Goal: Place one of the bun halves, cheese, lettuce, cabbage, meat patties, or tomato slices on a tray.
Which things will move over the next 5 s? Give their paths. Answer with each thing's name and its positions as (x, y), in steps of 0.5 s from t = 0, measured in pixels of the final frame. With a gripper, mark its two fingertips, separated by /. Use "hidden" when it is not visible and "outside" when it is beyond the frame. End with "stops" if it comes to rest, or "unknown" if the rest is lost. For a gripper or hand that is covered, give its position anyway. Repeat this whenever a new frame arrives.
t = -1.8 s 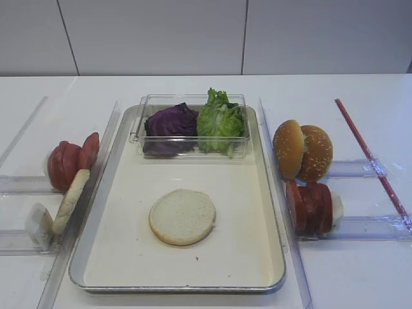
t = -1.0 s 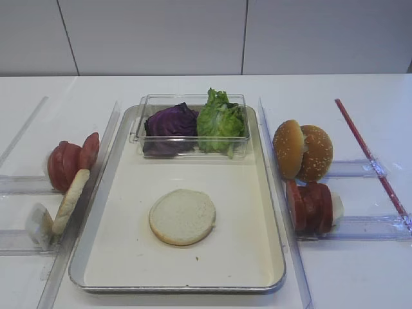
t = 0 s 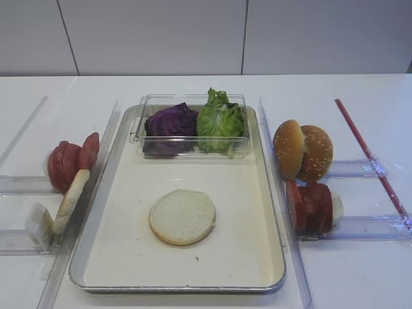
black robot gripper: outside outside (369, 32)/(404, 32) (272, 37)/(309, 36) (223, 60)/(255, 59) (211, 88)/(242, 86) (208, 102)/(237, 100) (204, 112)/(232, 110) (206, 126)/(232, 123) (207, 131)/(232, 127) (217, 131)/(223, 130)

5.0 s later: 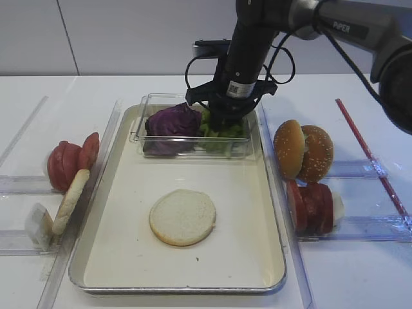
green lettuce leaf: (223, 127) (223, 125) (223, 118) (224, 111) (224, 108) (224, 109) (222, 113) (203, 149) (197, 190) (191, 206) (183, 214)
black robot gripper: (218, 131)/(223, 130) (220, 129)/(223, 128) (221, 116)/(224, 115) (222, 103)/(225, 103) (221, 98)/(225, 97) (220, 100)/(223, 99) (217, 105)/(221, 105) (197, 141)/(201, 140) (190, 183)/(194, 181) (183, 198)/(187, 196) (174, 205)/(178, 203)

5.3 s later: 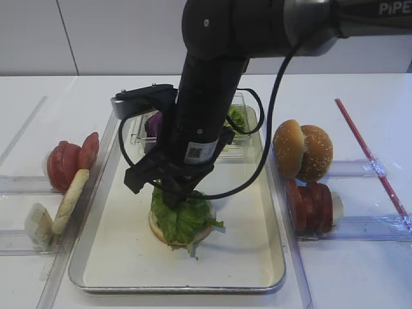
black robot gripper: (171, 208)/(174, 206) (160, 207)/(192, 184) (168, 177)/(198, 155) (192, 130)/(221, 117) (271, 77)/(302, 73) (344, 59)/(376, 57) (382, 62)/(411, 61) outside outside outside outside

